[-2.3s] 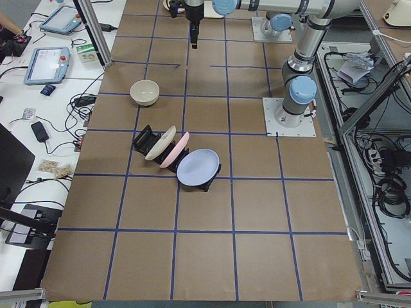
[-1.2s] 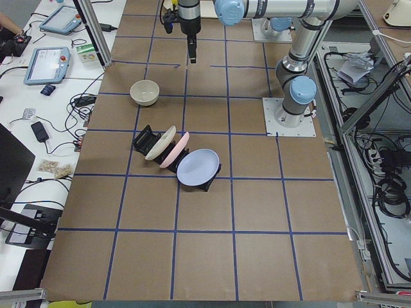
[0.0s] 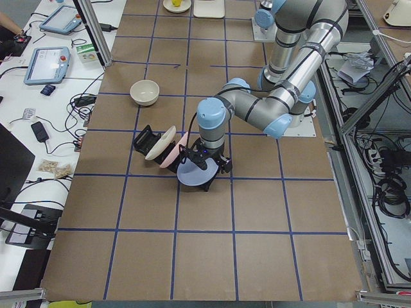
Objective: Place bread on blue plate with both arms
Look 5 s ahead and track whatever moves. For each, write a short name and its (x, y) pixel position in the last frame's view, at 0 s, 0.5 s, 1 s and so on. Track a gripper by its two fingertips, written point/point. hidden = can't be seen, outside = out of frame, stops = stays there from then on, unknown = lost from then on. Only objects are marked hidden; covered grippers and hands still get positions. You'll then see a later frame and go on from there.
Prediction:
blue plate: (198, 167) (198, 167) (197, 168) (197, 168) (196, 168) (195, 168) (194, 168) (203, 153) (207, 127) (201, 98) (196, 68)
robot's left gripper: (222, 171)/(206, 158) (224, 179)/(208, 166) (221, 183)/(206, 172) (219, 183)/(207, 174) (215, 181)/(209, 177) (211, 179)/(211, 179) (208, 176)/(208, 176) (217, 163)/(217, 163) (236, 129)/(236, 129) (215, 95)/(215, 95) (201, 75)/(201, 75)
robot's right gripper: outside outside outside outside outside outside outside outside (196, 1)/outside (193, 9)/(194, 9) (190, 17)/(191, 16)

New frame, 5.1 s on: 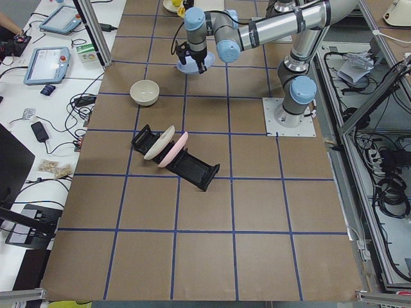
yellow ridged bread: (189, 12) (188, 25) (187, 37) (190, 47) (192, 54) (196, 58) stops
robot's left gripper: (201, 73)/(201, 73) (200, 67)/(200, 67) (200, 70)/(200, 70) (196, 70)/(195, 66) (191, 76)/(189, 63) (187, 61)/(187, 49) (188, 50)/(190, 38) (187, 48)/(191, 36) (187, 49)/(190, 37) (187, 48)/(190, 36) (186, 45)/(190, 33)
robot's right gripper: (190, 19)/(190, 18) (188, 30)/(189, 29) (188, 40)/(188, 39) (189, 51)/(189, 50) (190, 58)/(190, 57) (195, 62)/(195, 60) (195, 64)/(196, 57) (192, 55)/(194, 45) (192, 20)/(194, 11) outside outside

